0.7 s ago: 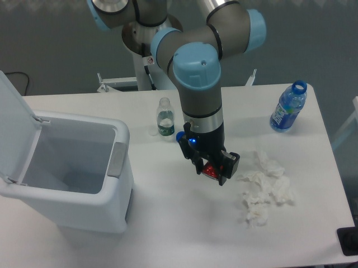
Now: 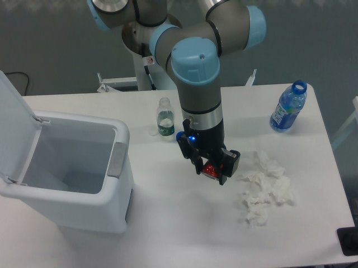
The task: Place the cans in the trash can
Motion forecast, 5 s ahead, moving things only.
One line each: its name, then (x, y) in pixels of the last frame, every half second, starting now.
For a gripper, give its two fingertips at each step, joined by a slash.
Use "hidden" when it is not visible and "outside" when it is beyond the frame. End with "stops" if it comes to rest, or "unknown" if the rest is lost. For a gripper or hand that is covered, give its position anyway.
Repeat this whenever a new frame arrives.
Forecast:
crushed red can: (210, 166) (203, 158) (185, 149) (144, 138) (102, 138) (68, 145) (64, 150) (65, 151) (67, 154) (73, 169) (90, 187)
gripper: (222, 181)/(202, 172) (223, 182)/(200, 176) (213, 159)/(185, 161) (178, 150)/(147, 152) (120, 153)/(88, 152) (90, 163)/(59, 159) (87, 169)/(57, 165) (87, 170)/(58, 166) (86, 173)/(58, 169) (86, 176)/(57, 172) (88, 175)/(54, 170)

